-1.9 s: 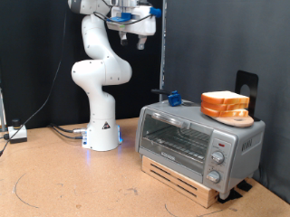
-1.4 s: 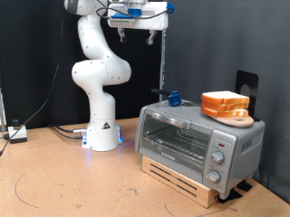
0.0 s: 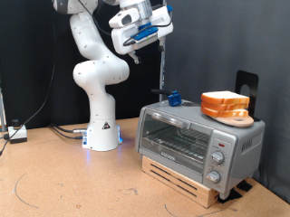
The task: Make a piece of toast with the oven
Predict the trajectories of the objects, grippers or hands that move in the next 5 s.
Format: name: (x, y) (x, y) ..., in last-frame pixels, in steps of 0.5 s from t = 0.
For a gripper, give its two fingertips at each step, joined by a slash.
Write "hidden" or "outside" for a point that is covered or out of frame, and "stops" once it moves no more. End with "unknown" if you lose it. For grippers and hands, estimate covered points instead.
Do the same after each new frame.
glass oven door with handle: (174, 141) (174, 141) (174, 141) (174, 141) (174, 141) (173, 142) (167, 146) (161, 151) (157, 158) (154, 163) (152, 168)
gripper: (140, 62)/(160, 52) (143, 84)/(161, 73) (145, 90)/(162, 78) (143, 110)/(160, 99) (140, 121)/(156, 111) (138, 124)/(155, 115) (125, 128)/(145, 120) (116, 139)/(138, 133) (111, 156)/(134, 150) (107, 167)/(131, 161) (104, 176)/(129, 170)

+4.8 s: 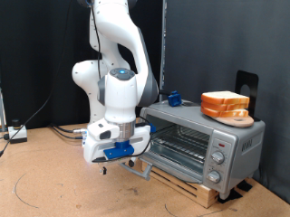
glass oven door with handle: (152, 166) (151, 171) (150, 176) (150, 180) stops
gripper: (106, 172)/(130, 166) (103, 180)/(128, 175) (102, 189)/(127, 183) (99, 196)/(125, 191) (95, 185)/(121, 178) (107, 170)/(130, 157) (111, 144)/(130, 125) (112, 130)/(131, 111) (135, 109)/(140, 87) (143, 97)/(143, 77) (159, 78)/(150, 65)

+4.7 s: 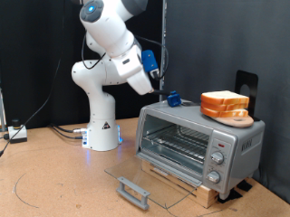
gripper: (150, 89)/(145, 72) (163, 72)/(153, 60) (166, 69)/(155, 60) (166, 66)/(159, 60) (166, 68)/(160, 62) (171, 74)/(167, 70) (171, 85)/(166, 80) (173, 95)/(168, 89) (176, 100)/(171, 94) (178, 102)/(172, 95) (178, 102)/(174, 98)

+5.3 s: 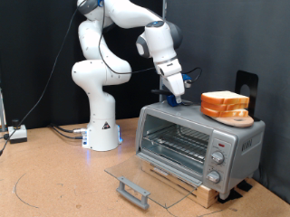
spatula with blue grip block: (175, 99) (175, 99) (175, 99) (175, 99) (175, 99) (175, 99) (175, 98) (177, 95) (172, 90) (167, 84) (157, 84)
gripper: (178, 101)/(175, 98) (178, 102)/(175, 99) (181, 102)/(174, 98) (177, 104)/(171, 99) (177, 104)/(171, 98) (177, 103)/(171, 97) (176, 101)/(173, 98) (177, 98)/(174, 95) (175, 84)/(172, 81) (169, 83)/(166, 80) (155, 87)/(155, 84)

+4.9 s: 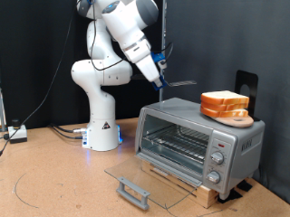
spatula with blue grip block: (161, 82) (143, 91) (134, 95) (140, 95) (142, 94) (153, 92) (159, 91) (165, 91) (171, 90) (177, 92) (183, 93)
gripper: (159, 85)/(158, 82) (139, 95)/(141, 92) (131, 101)/(134, 97) (138, 99)/(138, 96) (140, 98)/(140, 95) (151, 96)/(151, 92) (159, 96)/(159, 93) (166, 95)/(166, 91) (169, 94)/(169, 90) (175, 95)/(174, 91) (181, 96)/(181, 92)

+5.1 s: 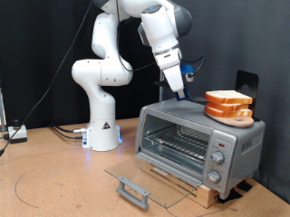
spatula with blue grip block: (184, 93) (190, 92) (192, 92) (200, 93) (197, 90) (182, 89) (169, 87) (151, 92) (133, 96) (121, 101) (107, 114)
bread slice: (228, 97) (228, 96) (228, 97) (229, 94) (226, 90) (213, 89) (200, 87) (182, 93) (165, 99) (154, 103) (140, 117)
gripper: (182, 96)/(182, 93) (188, 95)/(187, 91) (190, 95)/(190, 92) (198, 96)/(198, 92) (194, 94)/(194, 90) (175, 91)/(176, 87) (167, 91)/(167, 88) (148, 96)/(150, 93) (128, 101)/(131, 96) (118, 104)/(120, 99) (102, 119)/(102, 114)

